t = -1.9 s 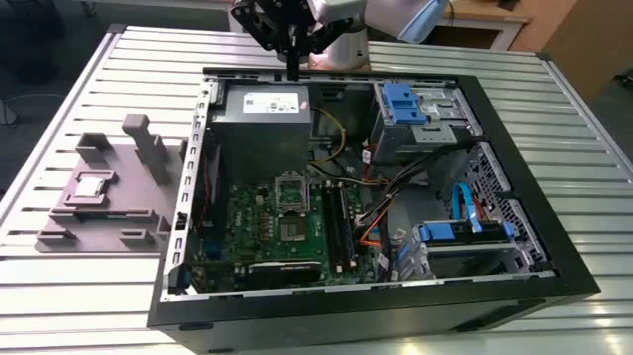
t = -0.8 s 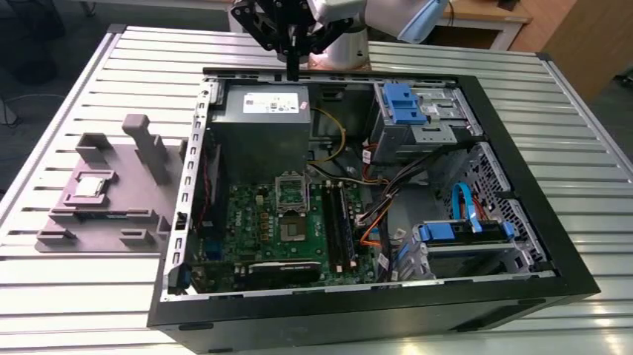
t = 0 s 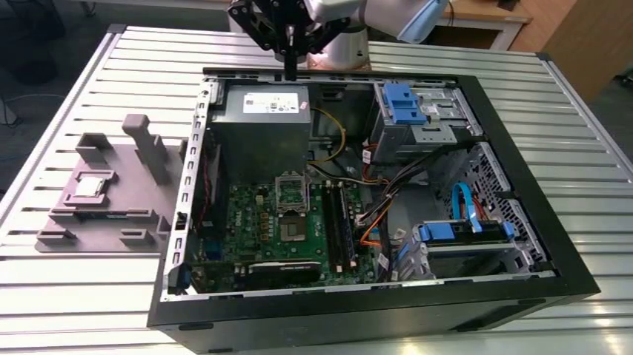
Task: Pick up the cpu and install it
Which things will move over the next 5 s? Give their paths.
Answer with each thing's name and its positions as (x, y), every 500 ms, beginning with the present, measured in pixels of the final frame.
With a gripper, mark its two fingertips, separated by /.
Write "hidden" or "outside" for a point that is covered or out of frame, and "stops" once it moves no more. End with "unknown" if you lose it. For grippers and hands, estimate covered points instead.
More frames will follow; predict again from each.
gripper: (292, 80)/(292, 80) (290, 80)/(289, 80) (286, 80)/(286, 80) (284, 80)/(283, 80) (283, 80)/(283, 80) (281, 80)/(281, 80) (278, 80)/(277, 80) (273, 79)/(272, 79) (267, 79)/(267, 79) (262, 78)/(261, 78) (257, 78)/(256, 78)

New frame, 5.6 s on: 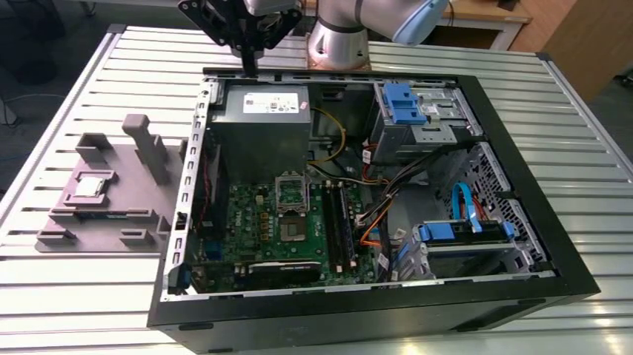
gripper: (252, 77)/(251, 77) (248, 77)/(247, 77) (246, 77)/(246, 77) (246, 77)/(245, 77) (243, 77)/(242, 77) (238, 77)/(238, 77) (234, 77)/(234, 77) (231, 77)/(230, 77) stops

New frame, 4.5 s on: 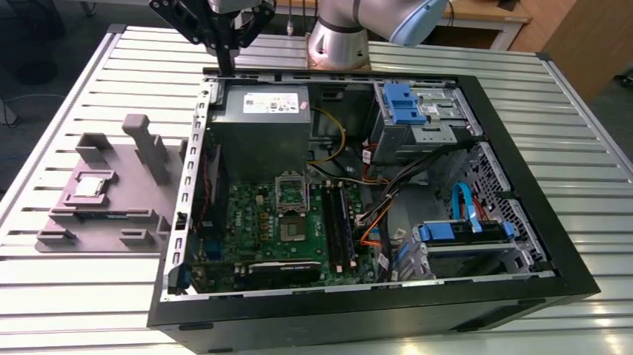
gripper: (229, 77)/(228, 77) (226, 77)/(226, 77) (226, 77)/(226, 77) (224, 77)/(223, 77) (218, 78)/(217, 78) (210, 78)/(210, 78) (202, 79)/(202, 79) (196, 79)/(195, 79) (190, 79)/(190, 79) stops

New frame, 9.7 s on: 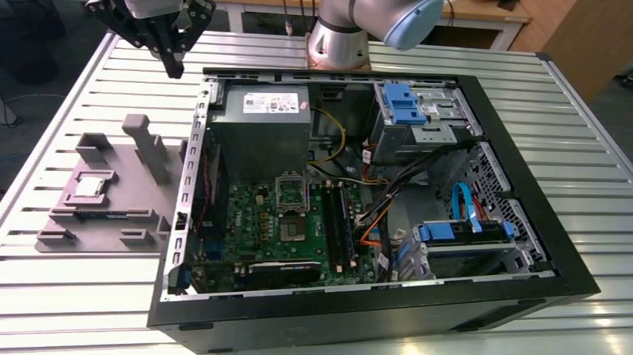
gripper: (177, 82)/(176, 82) (168, 83)/(167, 83) (156, 85)/(155, 85) (141, 88)/(140, 88) (125, 90)/(125, 90) (115, 94)/(115, 94) (106, 98)/(106, 98) (97, 102)/(96, 102) (91, 107)/(90, 107) (86, 112)/(86, 112) (85, 113)/(85, 113)

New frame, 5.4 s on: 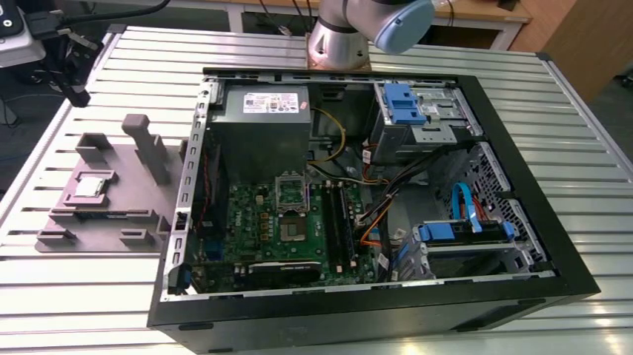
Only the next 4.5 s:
gripper: (85, 113)/(85, 113) (85, 117)/(84, 117) (83, 126)/(83, 126) (83, 134)/(82, 134) (83, 137)/(83, 137) stops

